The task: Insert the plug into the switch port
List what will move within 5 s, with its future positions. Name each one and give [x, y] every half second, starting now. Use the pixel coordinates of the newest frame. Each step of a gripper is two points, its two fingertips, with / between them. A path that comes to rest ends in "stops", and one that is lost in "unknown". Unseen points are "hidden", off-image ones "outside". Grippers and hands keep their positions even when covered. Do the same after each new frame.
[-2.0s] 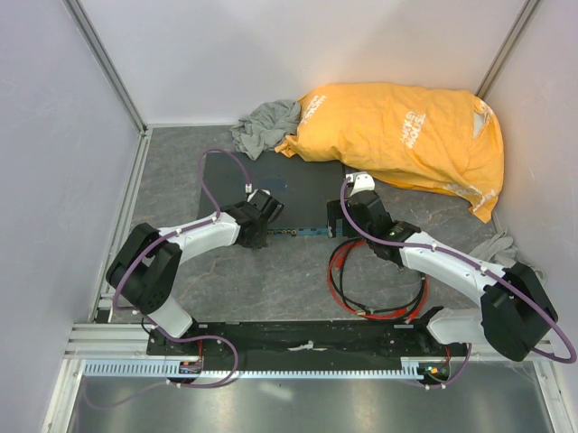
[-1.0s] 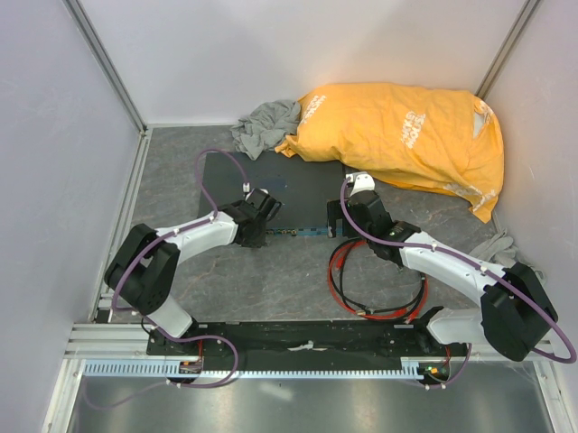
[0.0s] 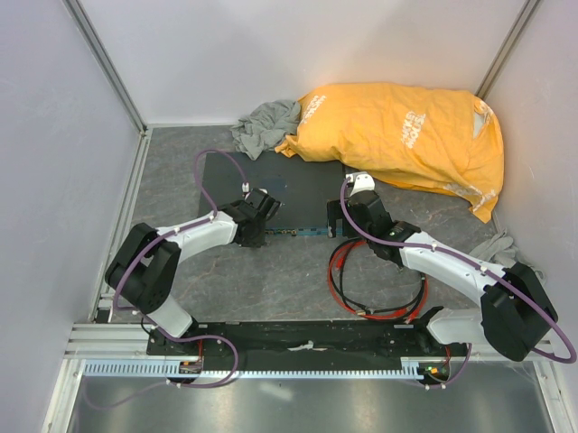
robot's left gripper: [255, 244]/[255, 244] [256, 241]/[256, 241] [256, 238]/[256, 238] [244, 237]/[256, 237] [247, 252]/[247, 252] [251, 241]/[251, 241] [251, 238]/[251, 238] [248, 235]/[248, 235] [247, 233]/[247, 233] [242, 223]/[255, 224] [216, 214]/[245, 217]
robot's right gripper: [329, 222]/[357, 217] [328, 222]/[357, 217] [326, 222]/[354, 217] [326, 223]/[353, 218] [325, 223]/[353, 218] [327, 222]/[354, 217] [329, 224]/[353, 224] [323, 236]/[343, 235] [323, 239]/[343, 237] [336, 241]/[359, 240] [368, 249]/[397, 252]

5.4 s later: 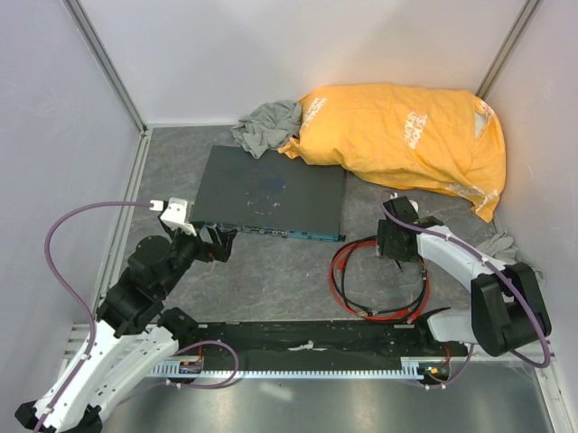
small metal plug: [396, 262] [387, 270] [376, 277] [371, 280] [372, 279] [375, 279] [374, 274] [350, 249] [337, 241] [329, 235] [328, 233]
robot's left gripper: [205, 222]/[235, 228] [207, 225]/[235, 232] [222, 228]/[248, 237] [253, 236]/[276, 244] [262, 236]/[284, 246] [253, 231]/[276, 241] [254, 232]/[276, 242] [265, 238]/[287, 245] [291, 243]/[310, 252] [307, 234]/[324, 242] [318, 235]/[327, 239]
robot's right gripper: [382, 256]/[403, 258] [388, 257]/[402, 258] [391, 252]/[391, 252] [375, 260]/[391, 265] [375, 266]/[390, 275] [372, 273]/[384, 282] [377, 276]/[378, 277] [357, 241]/[357, 241] [335, 231]/[335, 231] [333, 230]/[333, 230] [331, 227]/[331, 227]

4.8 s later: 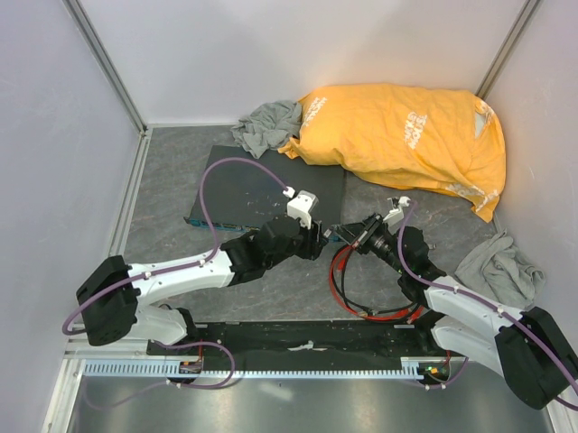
robot's left gripper: [314, 233]/[327, 239] [325, 238]/[326, 239] [291, 238]/[292, 238] [245, 245]/[246, 245] [249, 237]/[250, 238] stops
robot's right gripper: [331, 227]/[331, 227] [331, 227]/[331, 227] [318, 204]/[338, 208] [317, 200]/[342, 200] [317, 208]/[342, 206] stops

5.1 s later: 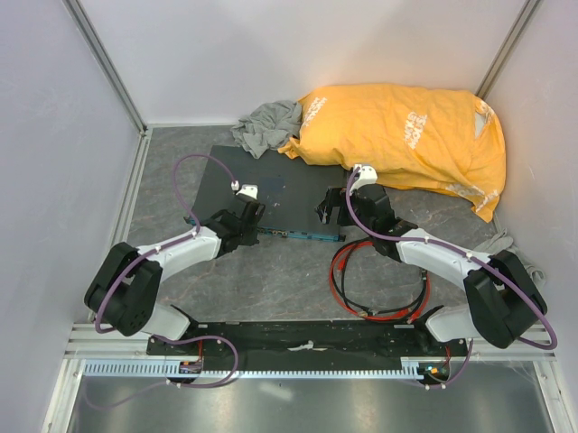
robot's left gripper: [251, 235]/[252, 235] [252, 229]/[253, 229] [242, 225]/[256, 226] [247, 239]/[247, 239] [250, 239]/[250, 239] [251, 232]/[251, 232] [251, 230]/[251, 230] [242, 222]/[252, 222] [211, 214]/[239, 217] [203, 225]/[231, 233] [202, 225]/[230, 234]
robot's right gripper: [317, 208]/[342, 206] [316, 208]/[342, 206] [316, 209]/[341, 207] [316, 208]/[341, 206] [315, 212]/[339, 210] [309, 220]/[332, 217] [300, 222]/[320, 219] [311, 227]/[334, 224] [372, 220]/[401, 227] [419, 227]/[442, 242] [420, 234]/[442, 246]

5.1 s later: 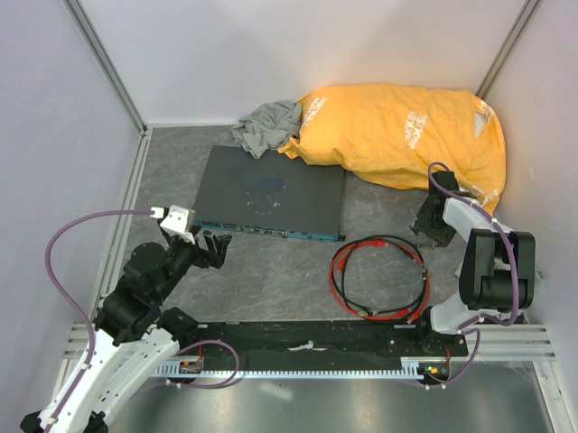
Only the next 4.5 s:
small metal plug: [426, 246] [417, 238] [412, 235] [412, 235] [412, 235] [408, 223] [364, 223] [341, 223] [339, 230] [338, 231]
robot's left gripper: [203, 225]/[230, 234] [203, 226]/[230, 234] [203, 226]/[230, 234] [203, 226]/[230, 235] [203, 226]/[229, 235] [204, 226]/[230, 235] [235, 226]/[257, 232] [297, 239]/[317, 237] [320, 218]/[338, 213] [335, 219]/[335, 219]
robot's right gripper: [419, 234]/[438, 245] [419, 237]/[423, 240] [421, 236]/[422, 237] [424, 222]/[431, 224] [421, 234]/[425, 235] [415, 223]/[415, 223] [370, 221]/[370, 221] [349, 226]/[349, 226] [343, 230]/[343, 230] [343, 235]/[343, 235]

